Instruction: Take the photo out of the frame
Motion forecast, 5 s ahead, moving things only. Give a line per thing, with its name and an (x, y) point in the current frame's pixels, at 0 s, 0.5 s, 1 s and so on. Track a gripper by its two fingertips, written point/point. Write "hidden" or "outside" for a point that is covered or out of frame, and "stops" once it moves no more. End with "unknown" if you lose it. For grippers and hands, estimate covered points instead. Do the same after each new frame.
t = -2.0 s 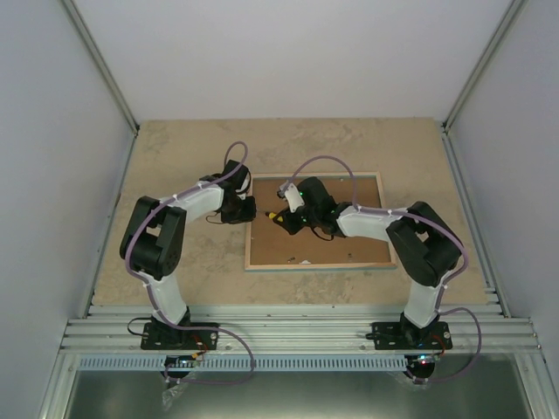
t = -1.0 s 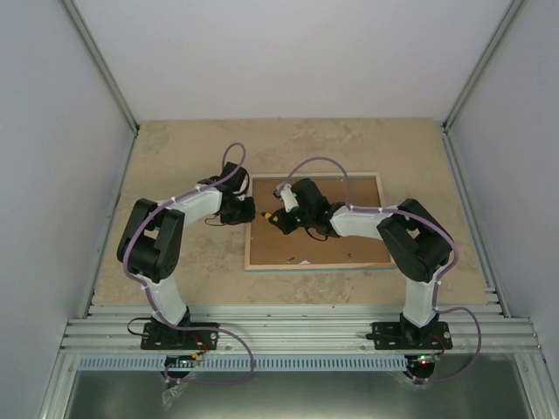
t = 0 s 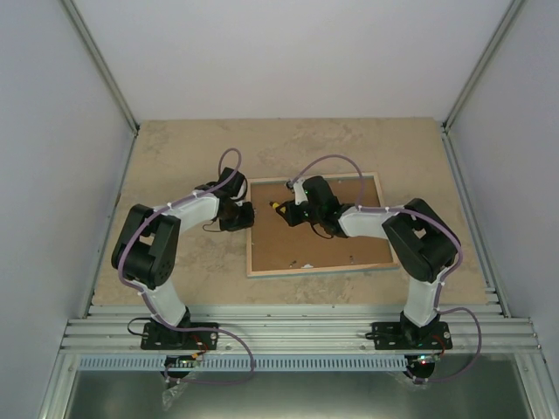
wooden picture frame: (318, 223) (318, 223) (318, 223) (317, 223) (312, 221) (300, 213) (300, 213) (300, 213) (302, 214) (309, 218) (321, 222)
yellow-handled screwdriver: (279, 208) (275, 212) (273, 216) (276, 214) (285, 211) (301, 202) stops
robot's left gripper: (248, 225)/(252, 224) (247, 225)/(252, 224) (247, 226)/(252, 224) (247, 226)/(251, 225) (243, 231)/(247, 229) (242, 237)/(251, 229) (231, 194)/(251, 188) (226, 183)/(247, 181) (235, 190)/(255, 188) (238, 202)/(257, 202) (250, 215)/(262, 216)
robot's right gripper: (277, 209)/(281, 208) (269, 216)/(273, 214) (271, 218)/(275, 216) (274, 219)/(278, 217) (287, 211)/(292, 209) (301, 205)/(306, 203) stops

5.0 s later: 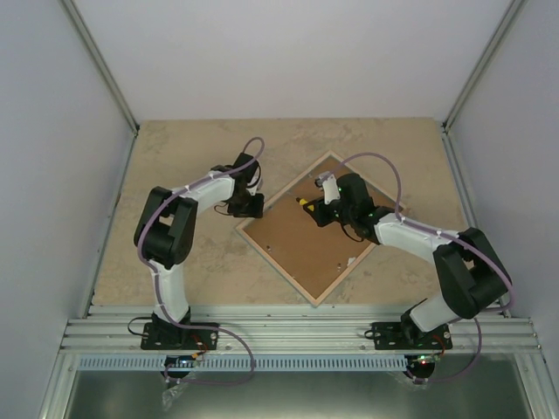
wooden picture frame: (322, 223) (320, 214) (315, 206) (312, 204) (311, 203) (311, 203) (310, 203) (306, 208) (303, 216) stops
yellow-handled screwdriver: (305, 203) (299, 209) (288, 212) (282, 218) (280, 220) (279, 222) (281, 220) (286, 215) (289, 208) (290, 203) (289, 202)
robot's left gripper: (250, 216)/(261, 216) (252, 224)/(258, 224) (251, 229)/(257, 229) (251, 230)/(256, 230) (251, 230)/(256, 229) (251, 230)/(256, 229) (252, 230)/(257, 229) (250, 243)/(255, 242) (244, 237)/(259, 234) (242, 200)/(259, 196) (248, 201)/(256, 200)
robot's right gripper: (305, 206)/(309, 205) (298, 211)/(302, 209) (286, 215)/(289, 213) (281, 221)/(285, 219) (278, 223)/(282, 221) (279, 225)/(283, 223) (283, 225)/(287, 222) (286, 216)/(290, 213) (290, 211)/(294, 209) (293, 206)/(297, 204) (291, 206)/(295, 204)

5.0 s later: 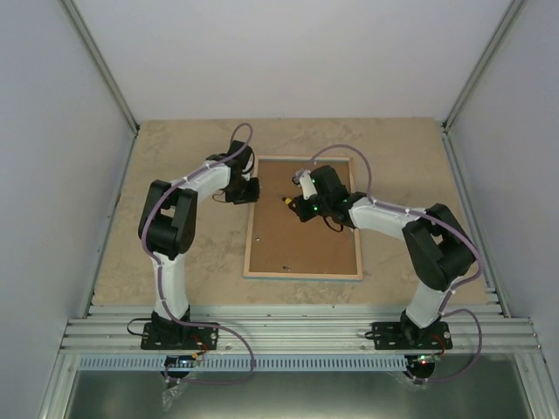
wooden picture frame: (303, 216) (305, 222) (307, 227) (307, 227) (307, 227) (307, 227) (307, 228) (307, 229) (307, 230) (307, 230) (302, 228)
yellow-handled screwdriver: (289, 202) (282, 197) (278, 198) (277, 200) (277, 200) (278, 198) (276, 198) (276, 201) (277, 207) (281, 210) (295, 203)
robot's left gripper: (248, 201)/(256, 200) (252, 209)/(257, 208) (254, 211)/(258, 211) (254, 212)/(258, 212) (254, 212)/(258, 212) (254, 212)/(258, 212) (254, 212)/(258, 212) (253, 214)/(258, 213) stops
robot's right gripper: (290, 205)/(294, 203) (282, 198)/(286, 196) (279, 201)/(283, 199) (277, 204)/(281, 202) (278, 203)/(282, 201) (279, 202)/(283, 200) (276, 202)/(279, 199) (277, 205)/(280, 203) (278, 213)/(281, 210) (284, 216)/(288, 214) (291, 215)/(296, 213)

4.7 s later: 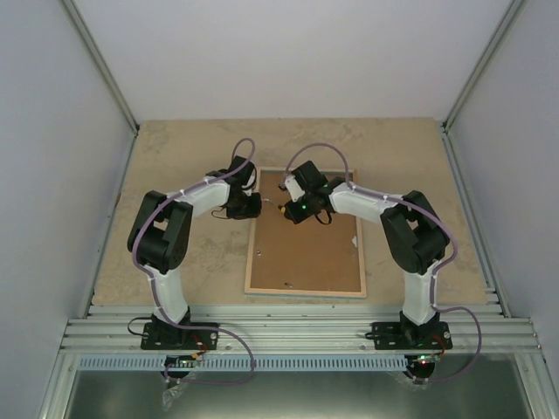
wooden picture frame: (307, 230) (299, 226) (293, 222) (293, 220) (293, 220) (293, 220) (298, 218) (307, 209) (314, 209) (323, 222) (326, 227)
yellow-handled screwdriver: (285, 209) (305, 197) (319, 191) (323, 189) (324, 193) (324, 194) (324, 195) (320, 198) (309, 203) (294, 209) (283, 214)
robot's left gripper: (252, 215)/(257, 215) (243, 220)/(247, 219) (238, 228)/(242, 225) (232, 218)/(246, 209) (238, 174)/(259, 175) (246, 166)/(265, 170) (250, 170)/(259, 173) (247, 185)/(251, 186) (247, 203)/(251, 203) (254, 221)/(259, 221) (255, 227)/(259, 226)
robot's right gripper: (287, 215)/(291, 213) (307, 201)/(311, 200) (320, 198)/(325, 197) (323, 195)/(328, 193) (324, 199)/(329, 198) (324, 200)/(328, 199) (324, 201)/(328, 200) (321, 202)/(326, 201) (308, 206)/(312, 204) (294, 213)/(298, 211) (284, 220)/(288, 218)

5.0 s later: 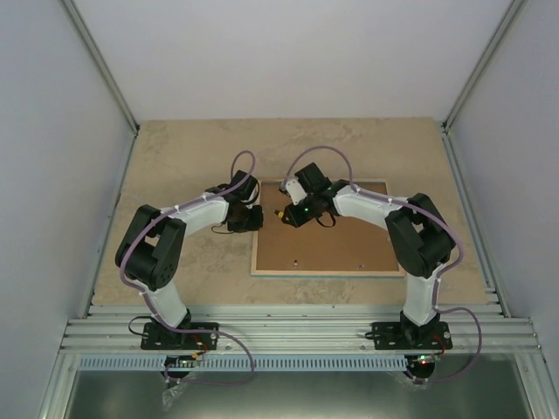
yellow-handled screwdriver: (282, 215) (278, 217) (278, 218) (278, 221) (283, 224) (281, 212) (278, 195) (274, 181) (254, 181) (209, 206) (184, 215)
robot's left gripper: (255, 227)/(259, 226) (255, 227)/(259, 226) (255, 227)/(259, 226) (255, 227)/(259, 226) (255, 227)/(260, 226) (249, 206)/(267, 200) (261, 177)/(275, 166) (277, 177)/(281, 173) (263, 175)/(266, 173) (197, 199)/(202, 197) (176, 214)/(180, 212)
robot's right gripper: (283, 221)/(287, 218) (278, 223)/(282, 221) (279, 224)/(282, 221) (281, 228)/(284, 225) (285, 229)/(288, 226) (284, 214)/(288, 211) (280, 190)/(284, 188) (272, 185)/(275, 184) (275, 189)/(286, 184) (292, 196)/(308, 188) (294, 201)/(313, 192)

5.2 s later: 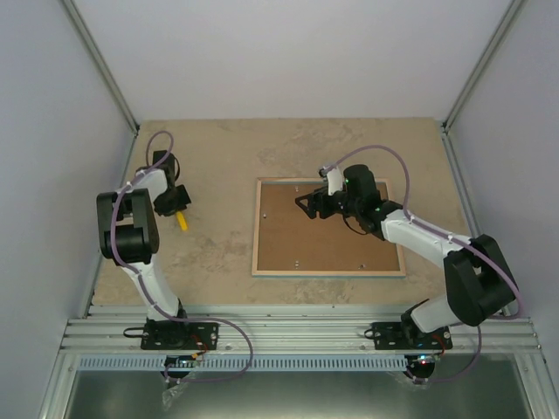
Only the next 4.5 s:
wooden picture frame: (326, 227) (326, 227) (326, 227) (326, 227) (324, 223) (315, 210) (306, 199) (306, 199) (304, 198) (299, 196)
robot's left gripper: (175, 212)/(179, 210) (168, 213)/(184, 205) (222, 210)/(242, 205) (250, 233)/(270, 229) (255, 240)/(274, 236) (241, 220)/(260, 216) (234, 212)/(255, 208) (234, 215)/(247, 214) (237, 214)/(241, 214) (232, 210)/(236, 210)
robot's right gripper: (296, 200)/(315, 192) (309, 200)/(329, 194) (355, 193)/(381, 196) (386, 218)/(412, 232) (375, 222)/(399, 235) (355, 200)/(378, 211) (352, 197)/(378, 206) (332, 222)/(359, 219) (321, 238)/(347, 228) (300, 255)/(322, 233)

